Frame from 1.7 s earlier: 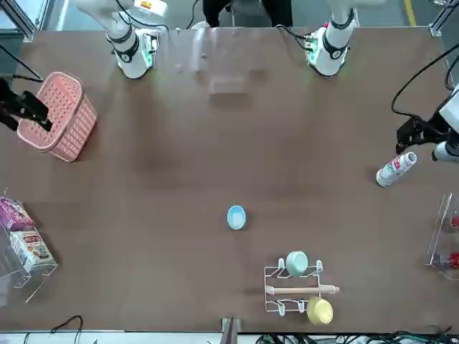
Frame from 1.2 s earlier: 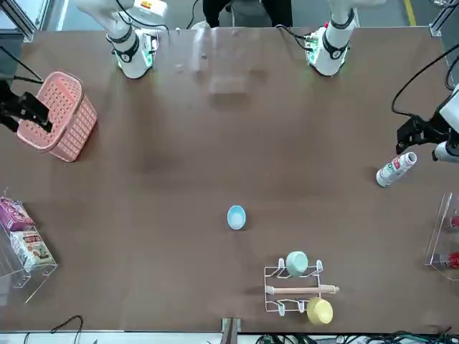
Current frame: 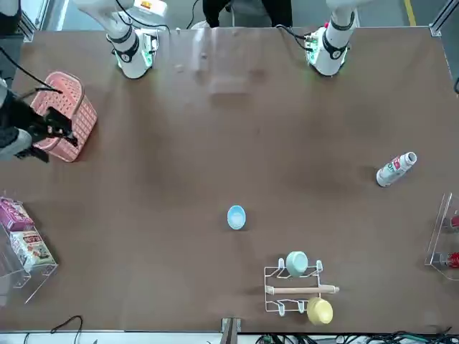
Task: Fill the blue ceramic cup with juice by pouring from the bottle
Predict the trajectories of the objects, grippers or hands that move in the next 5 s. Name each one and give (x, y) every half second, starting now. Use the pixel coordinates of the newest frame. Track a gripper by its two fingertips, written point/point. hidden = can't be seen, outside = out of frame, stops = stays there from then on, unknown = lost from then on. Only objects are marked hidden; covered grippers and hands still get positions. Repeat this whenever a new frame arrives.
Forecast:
white juice bottle with pink label: (395, 170) (395, 170) (395, 170) (395, 170) (395, 170) (395, 170) (395, 170) (393, 170) (391, 169) (381, 177) (369, 186)
left gripper: (76, 144)/(47, 161) (117, 176)/(98, 201) (158, 208)/(148, 241) (185, 206)/(177, 236) (202, 199)/(195, 228) (213, 202)/(208, 230) (222, 207)/(216, 236) (227, 208)/(221, 237) (230, 207)/(225, 234) (233, 206)/(227, 232) (236, 206)/(230, 231)
right gripper: outside outside outside (446, 148)/(455, 177) (427, 149)/(437, 178) (411, 154)/(419, 183) (399, 157)/(406, 186) (389, 158)/(396, 186) (382, 160)/(387, 186) (373, 168)/(376, 191) (363, 177)/(365, 199)

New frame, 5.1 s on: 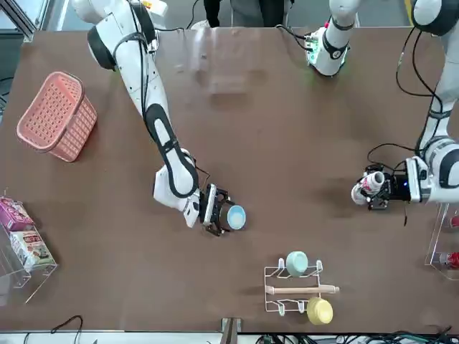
white juice bottle with pink label: (367, 188) (343, 200) (321, 208) (307, 209) (294, 212) (283, 216) (277, 219) (273, 220) (269, 219) stops
right gripper: (361, 179)/(363, 200) (337, 191)/(339, 211) (315, 199)/(316, 219) (301, 201)/(303, 222) (288, 204)/(290, 225) (278, 206)/(282, 228) (271, 209)/(276, 230) (267, 209)/(272, 231) (263, 208)/(268, 230) stops

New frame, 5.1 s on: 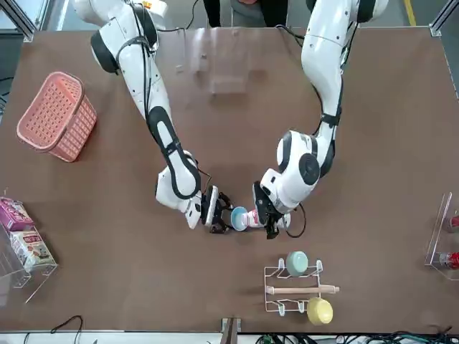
white juice bottle with pink label: (265, 219) (266, 219) (267, 219) (268, 219) (269, 220) (270, 220) (270, 221) (270, 221) (266, 220) (265, 223) (275, 229)
right gripper: (261, 209)/(266, 230) (263, 209)/(268, 230) (263, 209)/(269, 230) (264, 209)/(270, 231) (265, 209)/(271, 231) (266, 210)/(272, 232) (267, 211)/(272, 233) (266, 210)/(271, 233) (262, 209)/(268, 231) (260, 212)/(267, 233) (270, 218)/(278, 240)

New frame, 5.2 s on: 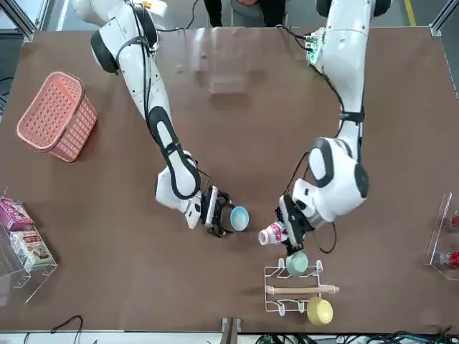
white juice bottle with pink label: (280, 231) (312, 221) (345, 208) (373, 195) (389, 183) (386, 179) (380, 183) (377, 185) stops
left gripper: (237, 207)/(233, 232) (234, 209)/(228, 237) (220, 216)/(213, 244) (196, 227)/(186, 255) (176, 243)/(160, 266) (161, 252)/(146, 264) (132, 240)/(106, 245) (105, 225)/(76, 226) (81, 209)/(51, 205) (66, 176)/(36, 171) (57, 151)/(26, 147)
right gripper: (276, 220)/(285, 242) (307, 211)/(313, 233) (341, 198)/(345, 219) (368, 184)/(372, 206) (383, 174)/(387, 195) (379, 171)/(384, 191) (373, 174)/(378, 195) (370, 176)/(375, 196) (370, 176)/(375, 196) stops

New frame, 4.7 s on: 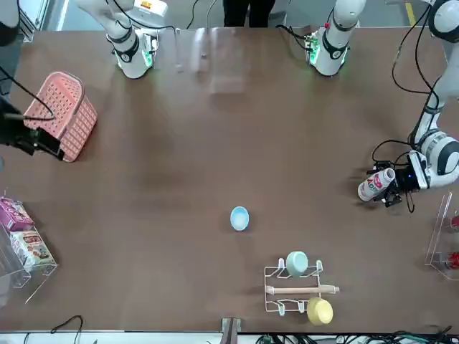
left gripper: (62, 158)/(32, 154) (54, 145)/(22, 142) (55, 143)/(24, 139) stops
right gripper: (367, 173)/(374, 200) (369, 172)/(376, 200) (373, 169)/(380, 196) (377, 166)/(385, 193) (391, 162)/(399, 189) (420, 156)/(428, 185) (425, 156)/(437, 190) (420, 157)/(438, 193) (387, 158)/(413, 188) (388, 153)/(417, 172) (389, 148)/(421, 157)

